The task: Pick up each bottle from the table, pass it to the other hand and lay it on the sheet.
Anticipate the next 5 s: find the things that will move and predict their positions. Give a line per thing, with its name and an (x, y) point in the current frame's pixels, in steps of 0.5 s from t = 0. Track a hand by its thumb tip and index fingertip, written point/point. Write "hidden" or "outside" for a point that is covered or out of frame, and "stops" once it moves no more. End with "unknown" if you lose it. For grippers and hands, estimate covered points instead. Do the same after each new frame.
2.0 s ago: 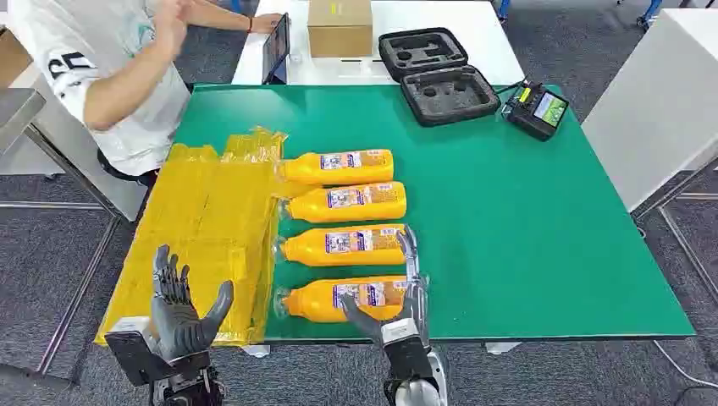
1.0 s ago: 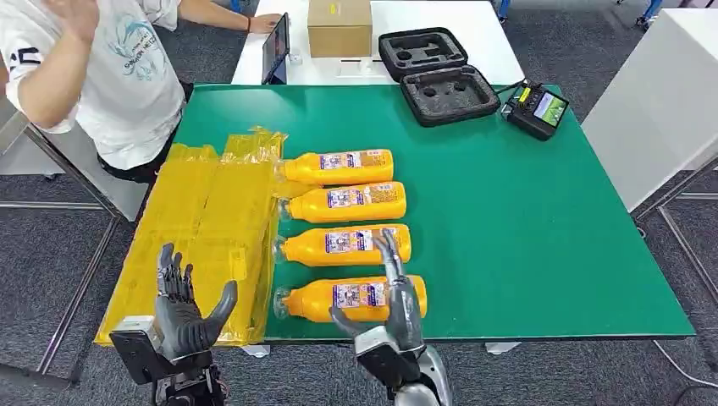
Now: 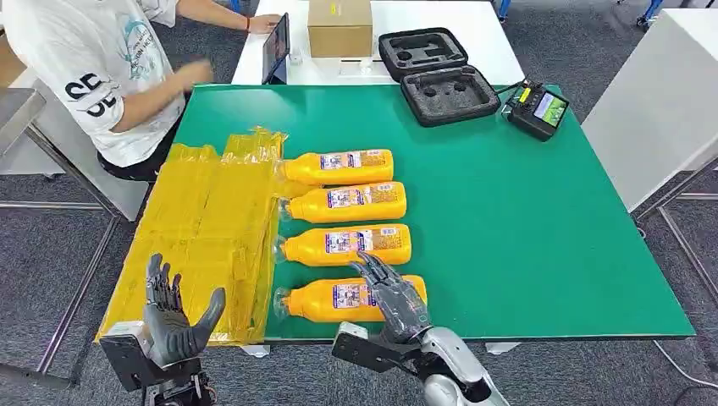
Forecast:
orange bottle: (355, 299) (355, 299) (357, 298) (359, 296) (361, 295) (364, 294) (336, 290) (339, 261) (370, 227) (360, 238) (303, 261)
left robot hand: (220, 289)/(156, 256) (217, 289)/(153, 257) (213, 289)/(149, 259) (209, 289)/(145, 260) (205, 290)/(141, 262) (201, 290)/(136, 265) (200, 288)/(135, 264) (202, 286)/(139, 259) (212, 287)/(157, 251) (257, 295)/(221, 240) (312, 293)/(283, 243)
right robot hand: (359, 324)/(351, 264) (355, 314)/(342, 248) (360, 314)/(346, 253) (365, 315)/(349, 259) (370, 315)/(353, 264) (374, 316)/(357, 268) (350, 318)/(339, 264) (342, 297)/(358, 239) (356, 266)/(402, 212) (349, 272)/(387, 222) (303, 298)/(324, 237)

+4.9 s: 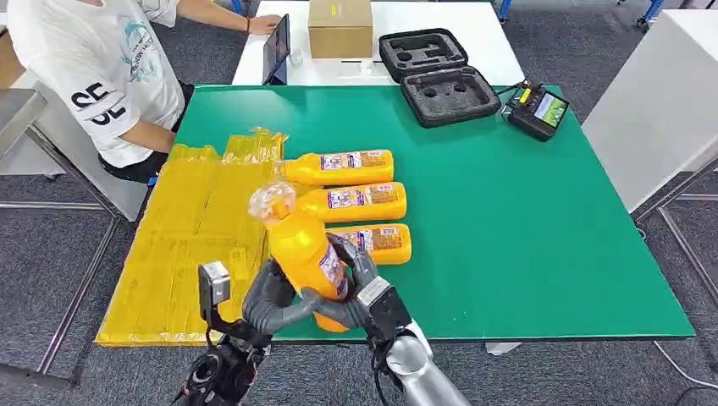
orange bottle: (306, 259) (290, 268) (282, 277) (280, 277) (275, 260) (245, 242) (210, 225) (196, 220) (187, 218) (181, 231) (177, 235)
left robot hand: (312, 295)/(280, 247) (313, 283)/(293, 226) (308, 285)/(287, 229) (305, 285)/(285, 235) (304, 273)/(288, 231) (277, 250)/(248, 220) (242, 225)/(197, 208) (218, 225)/(193, 199) (195, 231)/(200, 192) (189, 247)/(203, 207) (187, 250)/(199, 211)
right robot hand: (305, 296)/(328, 236) (296, 305)/(311, 245) (289, 314)/(300, 253) (285, 315)/(297, 253) (276, 309)/(296, 242) (285, 316)/(307, 225) (298, 328)/(321, 207) (307, 328)/(332, 199) (316, 326)/(342, 193) (309, 326)/(333, 194) (306, 325)/(324, 198)
human hand on the left: outside outside outside (176, 126)/(175, 139) (143, 118)/(159, 129) (128, 79)/(149, 83) (120, 33)/(141, 28) (116, 34)/(136, 29) (112, 48)/(131, 44) (99, 98)/(119, 95) (98, 110)/(115, 108)

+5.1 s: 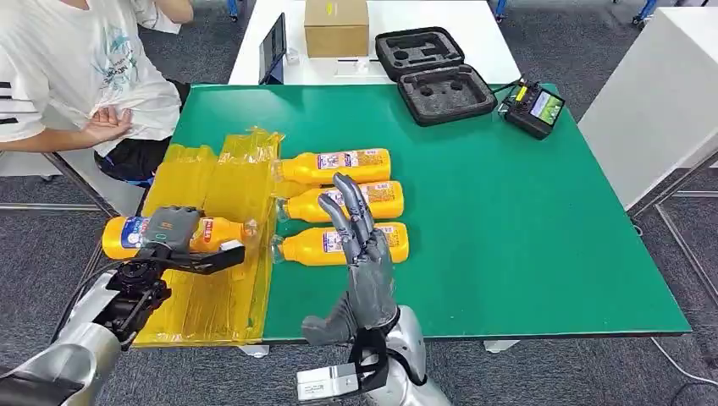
orange bottle: (176, 236) (182, 240) (188, 245) (199, 211) (211, 169) (220, 135) stops
orange bottle: (346, 244) (346, 244) (346, 244) (346, 244) (346, 244) (346, 244) (346, 244) (344, 247) (342, 249) (340, 219) (338, 181)
left robot hand: (186, 250)/(197, 211) (205, 235)/(213, 203) (224, 219)/(229, 196) (212, 213)/(193, 187) (193, 209)/(144, 178) (178, 206)/(105, 170) (181, 203)/(106, 165) (184, 203)/(113, 166) (186, 205)/(118, 169) (193, 218)/(137, 184) (201, 235)/(160, 202)
right robot hand: (305, 325)/(323, 199) (304, 324)/(322, 203) (303, 322)/(320, 207) (323, 303)/(338, 206) (348, 278)/(362, 204) (367, 259)/(379, 204) (365, 259)/(371, 210) (364, 264)/(357, 222) (363, 267)/(354, 227) (355, 251)/(360, 207) (345, 232)/(368, 180)
human hand on the left: (99, 110)/(114, 109) (109, 112)/(125, 111) (119, 115)/(135, 114) (141, 115)/(154, 119) (165, 115)/(175, 125) (179, 110)/(188, 124) (153, 86)/(168, 93) (161, 100)/(172, 109) (162, 106)/(172, 116) (159, 108)/(168, 117) (155, 110)/(163, 118)
human hand on the right: outside outside (146, 47)/(150, 63) (173, 56)/(180, 66) (206, 67)/(217, 71) (233, 76)/(247, 74) stops

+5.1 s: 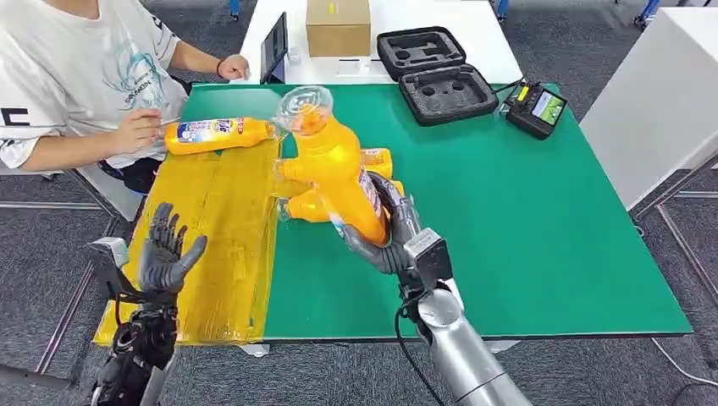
orange bottle: (338, 174) (291, 225) (273, 238) (271, 239) (276, 238) (266, 225) (193, 205) (193, 202) (201, 234) (199, 241) (201, 242)
orange bottle: (346, 202) (346, 202) (346, 202) (346, 202) (346, 202) (346, 202) (346, 202) (346, 202) (346, 202) (350, 227) (353, 273)
left robot hand: (203, 238)/(165, 205) (279, 268)/(249, 215) (292, 267)/(265, 216) (293, 262)/(283, 202) (297, 258)/(269, 211) (286, 242)/(249, 205) (224, 220)/(164, 199) (220, 218)/(161, 190) (211, 249)/(205, 213) (206, 256)/(217, 218) (216, 254)/(219, 214)
right robot hand: (343, 228)/(369, 175) (304, 273)/(319, 221) (283, 285)/(301, 232) (283, 284)/(298, 230) (282, 284)/(301, 229) (283, 290)/(301, 218) (321, 285)/(361, 176) (348, 316)/(372, 182) (280, 313)/(310, 188) (250, 302)/(283, 190) (250, 299)/(281, 194)
human hand on the left: (155, 110)/(162, 118) (166, 73)/(175, 85) (185, 76)/(193, 86) (186, 77)/(195, 87) (195, 67)/(203, 77) (200, 75)/(206, 85) (197, 76)/(205, 85) (152, 93)/(157, 99) (219, 110)/(237, 101) (290, 226)/(315, 222) (279, 255)/(300, 261)
human hand on the right: (232, 75)/(246, 73) (232, 75)/(245, 73) (230, 71)/(243, 70) (243, 85)/(255, 89) (240, 92)/(251, 93) (240, 92)/(251, 93) (240, 92)/(251, 93) (240, 92)/(251, 93) (241, 91)/(253, 93) (241, 93)/(252, 96) (245, 96)/(261, 99)

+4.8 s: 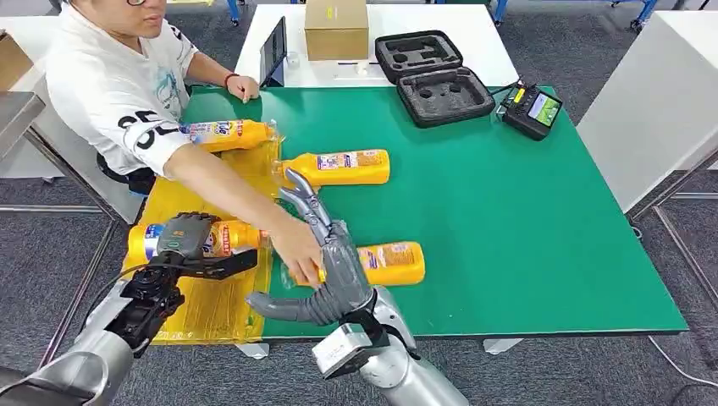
orange bottle: (199, 240) (204, 246) (205, 249) (201, 251) (196, 244) (202, 207) (211, 164) stops
orange bottle: (356, 266) (349, 283) (349, 283) (349, 283) (348, 283) (347, 283) (348, 275) (350, 265) (323, 288) (312, 212) (296, 220)
orange bottle: (337, 167) (337, 167) (344, 194) (349, 213) (349, 220) stops
left robot hand: (205, 256)/(215, 218) (232, 251)/(226, 207) (206, 238)/(213, 195) (174, 218)/(151, 176) (111, 197)/(42, 180) (48, 192)/(0, 215) (41, 194)/(0, 221) (68, 204)/(0, 213) (117, 220)/(13, 192) (159, 232)/(114, 203) (211, 249)/(173, 210)
right robot hand: (249, 298)/(283, 192) (251, 299)/(279, 196) (250, 303)/(275, 200) (267, 310)/(273, 219) (318, 313)/(302, 244) (359, 307)/(351, 249) (369, 300)/(365, 251) (378, 290)/(371, 246) (359, 312)/(344, 266) (328, 278)/(352, 213) (313, 284)/(337, 222)
human hand on the left: (297, 279)/(317, 286) (251, 218)/(275, 224) (173, 224)/(184, 250) (128, 232)/(135, 270) (142, 229)/(142, 271) (162, 190)/(153, 231) (148, 146)/(160, 188) (118, 149)/(137, 172) (98, 30)/(127, 20) outside outside
human hand on the right: (241, 95)/(252, 98) (250, 96)/(273, 101) (280, 163)/(302, 169) (292, 209)/(317, 215) (272, 189)/(300, 195) (229, 120)/(250, 127) (186, 89)/(203, 91) (185, 102)/(206, 103) (192, 63)/(206, 61) (202, 37)/(219, 34) (223, 37)/(237, 32)

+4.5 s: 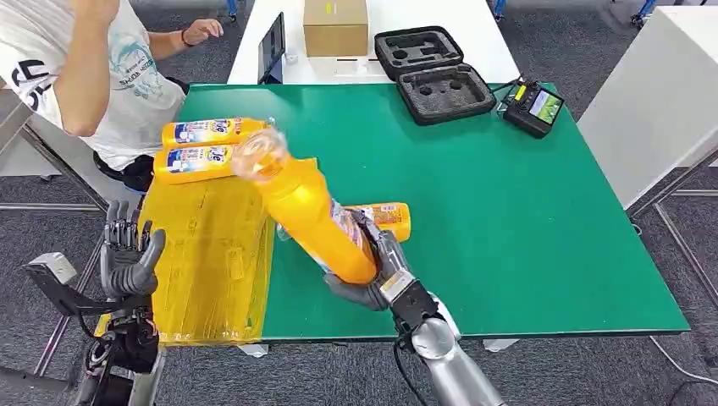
orange bottle: (312, 212) (296, 220) (281, 228) (271, 236) (271, 241) (273, 242) (238, 226) (208, 211) (196, 213) (195, 242) (192, 247)
left robot hand: (159, 232)/(114, 203) (211, 249)/(173, 210) (262, 267)/(232, 218) (291, 272)/(272, 214) (286, 256)/(280, 200) (284, 246)/(277, 201) (261, 228)/(222, 196) (235, 222)/(198, 184) (213, 234)/(222, 182) (204, 258)/(230, 217) (202, 262)/(227, 221)
right robot hand: (328, 278)/(352, 213) (313, 284)/(337, 222) (299, 290)/(321, 230) (291, 294)/(313, 237) (292, 295)/(315, 241) (294, 297)/(316, 243) (299, 284)/(327, 208) (308, 279)/(344, 184) (314, 278)/(356, 182) (327, 255)/(353, 178) (332, 251)/(355, 178)
human hand on the left: outside outside outside (170, 72)/(179, 83) (172, 79)/(181, 91) (172, 88)/(183, 99) outside outside outside outside outside
human hand on the right: (202, 37)/(219, 34) (223, 37)/(237, 32) (244, 38)/(256, 29) (257, 39)/(267, 28) stops

